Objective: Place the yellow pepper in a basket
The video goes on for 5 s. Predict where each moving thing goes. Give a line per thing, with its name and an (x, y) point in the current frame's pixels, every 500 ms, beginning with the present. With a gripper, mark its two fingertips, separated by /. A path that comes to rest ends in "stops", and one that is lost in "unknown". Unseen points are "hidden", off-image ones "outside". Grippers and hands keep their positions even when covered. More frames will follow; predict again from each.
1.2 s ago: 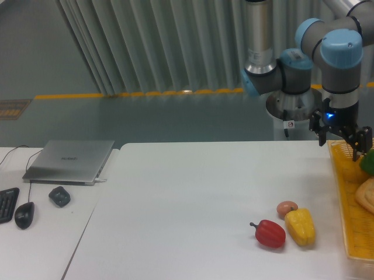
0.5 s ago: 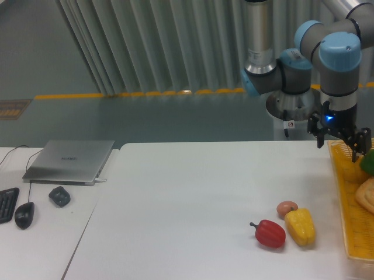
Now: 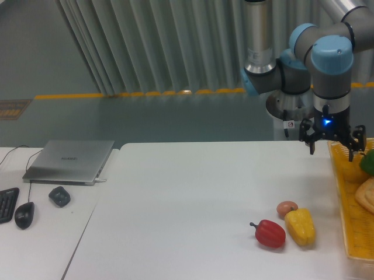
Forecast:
yellow bell pepper: (300, 227) (300, 227) (300, 227) (300, 227) (300, 227) (300, 227) (300, 227) (300, 227) (301, 227) (302, 226) (304, 216)
gripper: (348, 158)/(313, 152) (345, 162)/(309, 164) (328, 180)/(293, 183) (322, 191)/(289, 197) (312, 200)/(280, 206) (311, 205)/(279, 211) (313, 211)/(282, 217) (316, 213)/(284, 220) (319, 215)/(287, 222) (314, 218)/(290, 223) (312, 213)/(295, 217)

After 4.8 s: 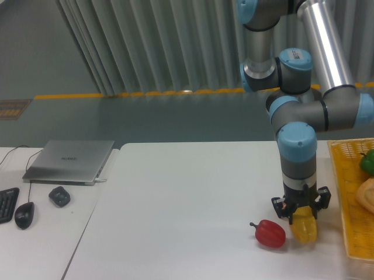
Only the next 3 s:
yellow bell pepper: (303, 225) (305, 204) (335, 189) (368, 194) (366, 209) (367, 218) (369, 219)
gripper: (311, 218)/(294, 221) (312, 197)/(294, 201) (343, 184)/(323, 183) outside/(358, 187) outside/(363, 191) outside/(363, 191) (372, 172)/(337, 161)

